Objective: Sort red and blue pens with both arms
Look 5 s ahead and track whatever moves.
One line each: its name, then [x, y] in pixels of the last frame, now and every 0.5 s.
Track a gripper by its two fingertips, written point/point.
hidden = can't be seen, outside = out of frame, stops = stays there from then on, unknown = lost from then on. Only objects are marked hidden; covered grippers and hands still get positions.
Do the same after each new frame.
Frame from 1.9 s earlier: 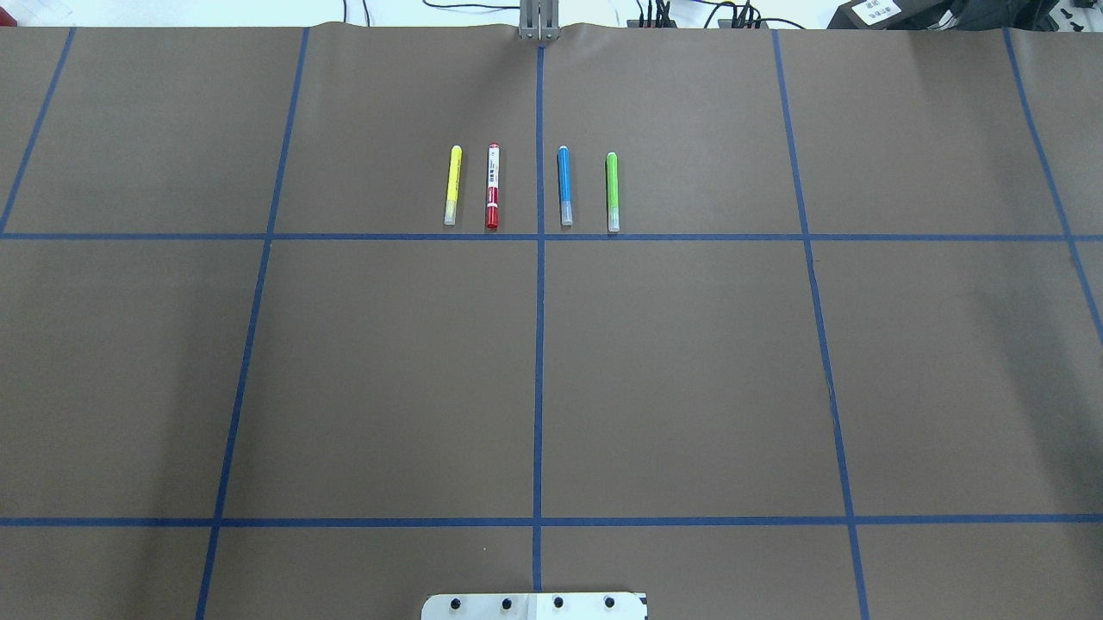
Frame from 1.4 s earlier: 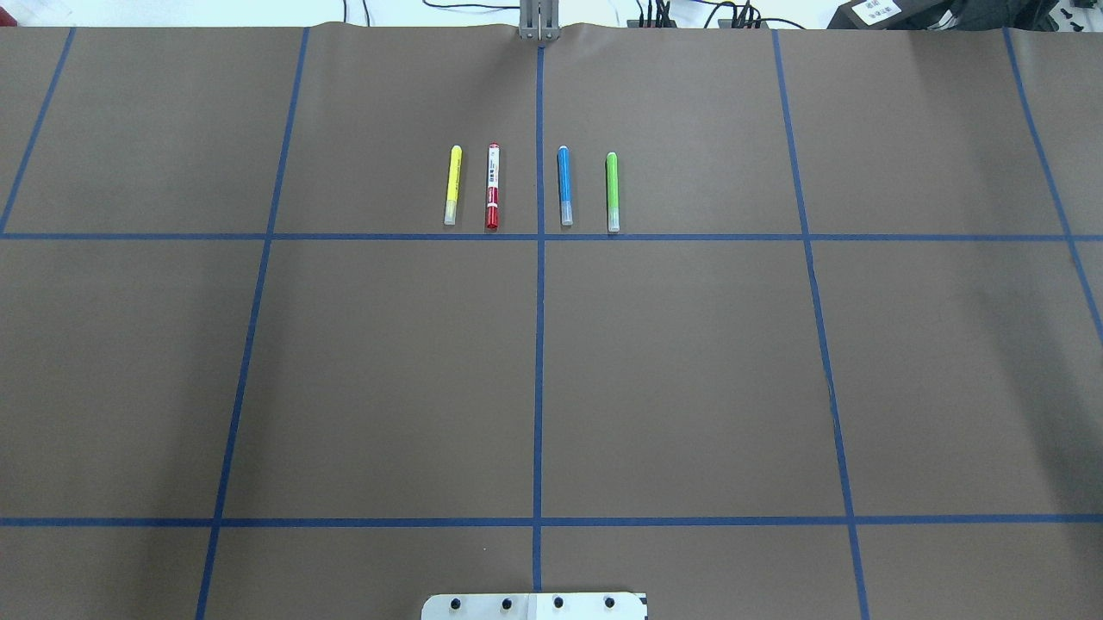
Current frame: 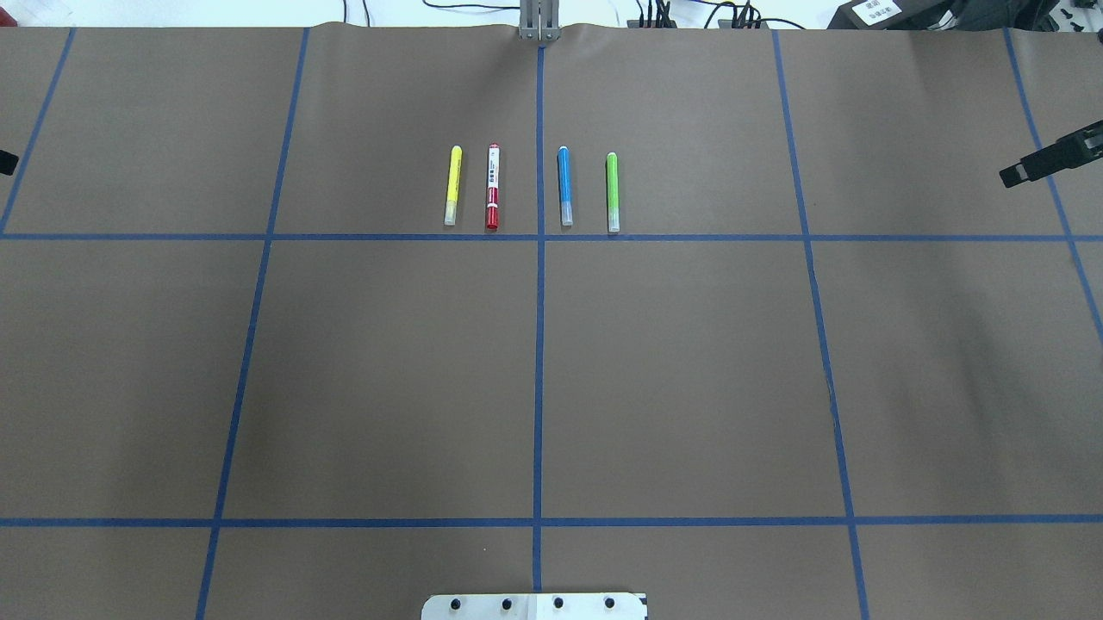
red and white marker: [493, 186] [493, 186] [493, 186] [493, 186] [493, 186] [493, 186] [493, 186] [494, 187] [494, 187] [488, 180] [472, 163]
left gripper: [14, 171]/[0, 164] [153, 161]/[98, 153] [369, 175]/[305, 170] [447, 169]/[380, 169] [477, 173]/[412, 172] [505, 192]/[455, 188] [507, 212]/[476, 210] [505, 217]/[481, 216] [504, 220]/[485, 220] [495, 218]/[479, 217] [478, 208]/[460, 207]
right gripper: [1006, 183]/[1065, 167] [967, 190]/[1028, 173] [962, 193]/[1022, 176] stops

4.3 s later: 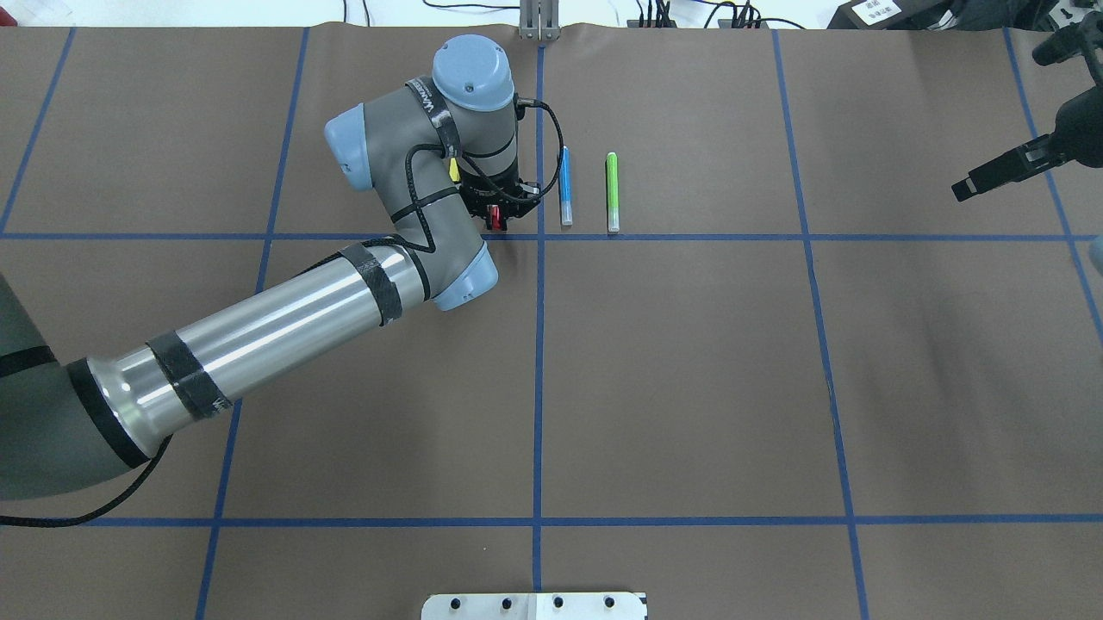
red and white marker: [495, 188] [479, 171] [463, 153] [378, 145] [254, 133] [9, 83] hidden hidden hidden hidden hidden
left gripper: [503, 222]/[488, 222] [485, 212]/[468, 211] [467, 202]/[449, 200] [376, 200]/[356, 196] [279, 200]/[259, 195] outside outside outside outside outside outside

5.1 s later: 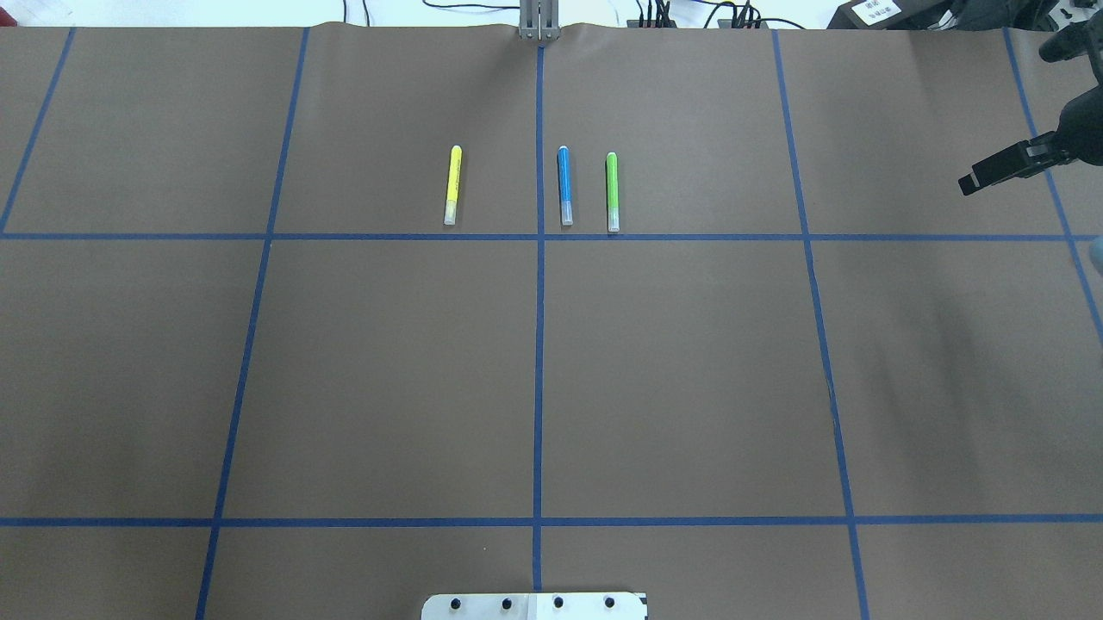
right gripper: [965, 191]/[1025, 176] [965, 190]/[1025, 174] [965, 189]/[1025, 173] [965, 188]/[1025, 172] [965, 188]/[1025, 172] [965, 189]/[1025, 173] [965, 191]/[1025, 175] [965, 191]/[1025, 176] [917, 173]/[980, 162] [811, 161]/[878, 155] [682, 164]/[751, 165]

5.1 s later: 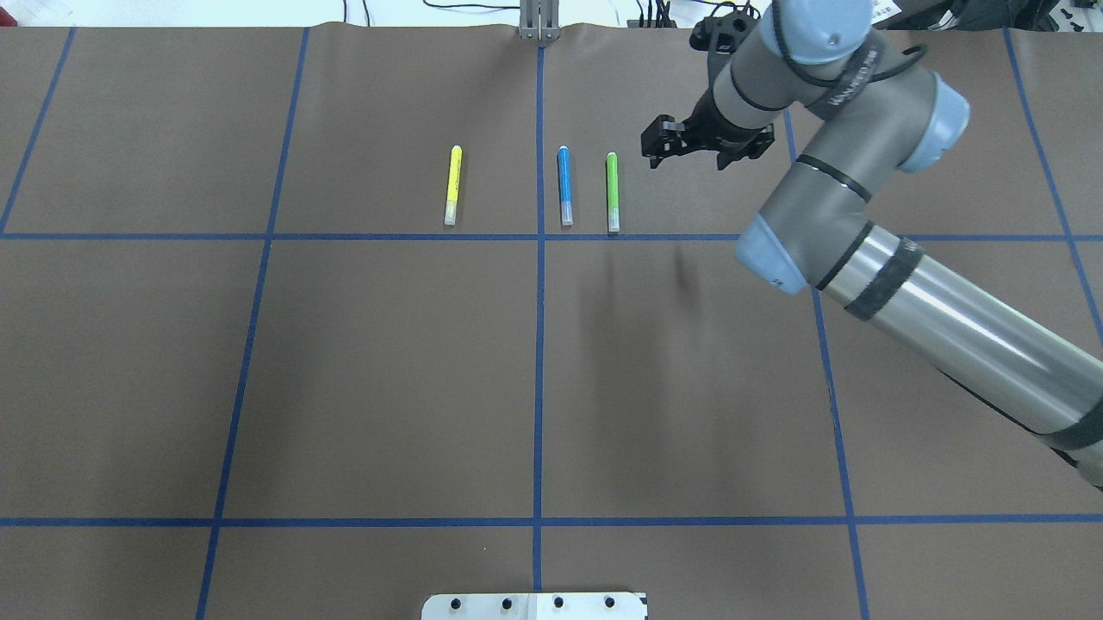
right gripper: [653, 165]/[722, 167] [561, 176]/[626, 181] [543, 198]/[596, 202] [548, 208]/[585, 212] [554, 214]/[581, 216] [556, 221]/[579, 222] [558, 223]/[578, 225] [559, 224]/[577, 226] [560, 225]/[576, 226] [560, 226]/[576, 226] [549, 214]/[565, 214]

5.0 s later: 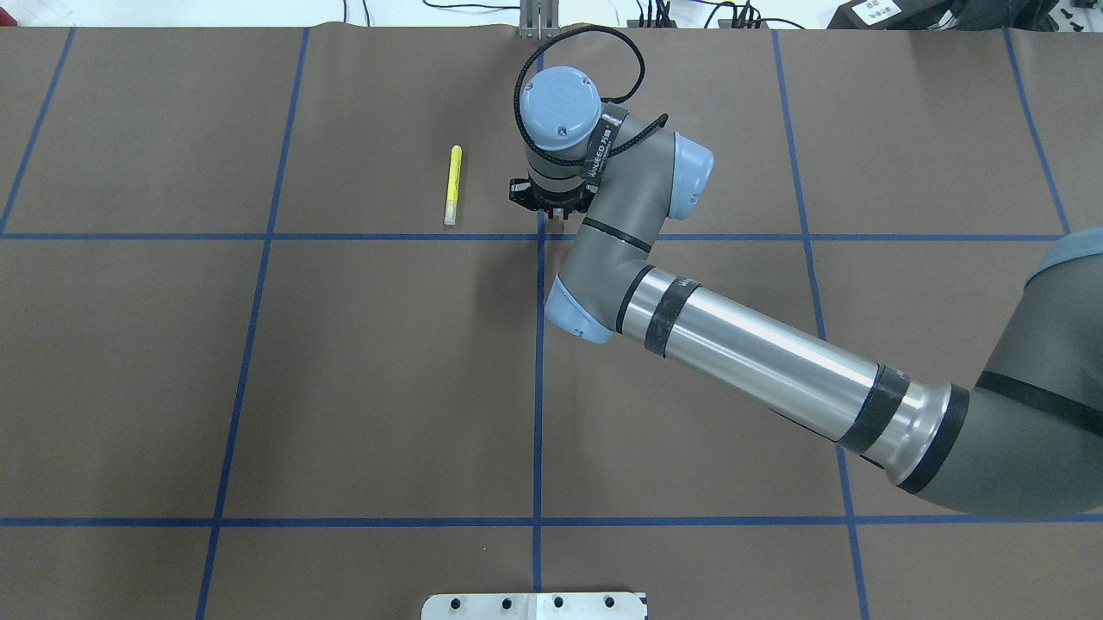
blue pen: [557, 176] [543, 121] [664, 109] [801, 101] [920, 95] hidden hidden hidden hidden hidden hidden
right gripper: [550, 217]/[565, 217] [534, 161]/[551, 163] [663, 152]/[680, 152] [809, 148]/[825, 146] [936, 145]/[951, 141] outside outside outside outside outside outside

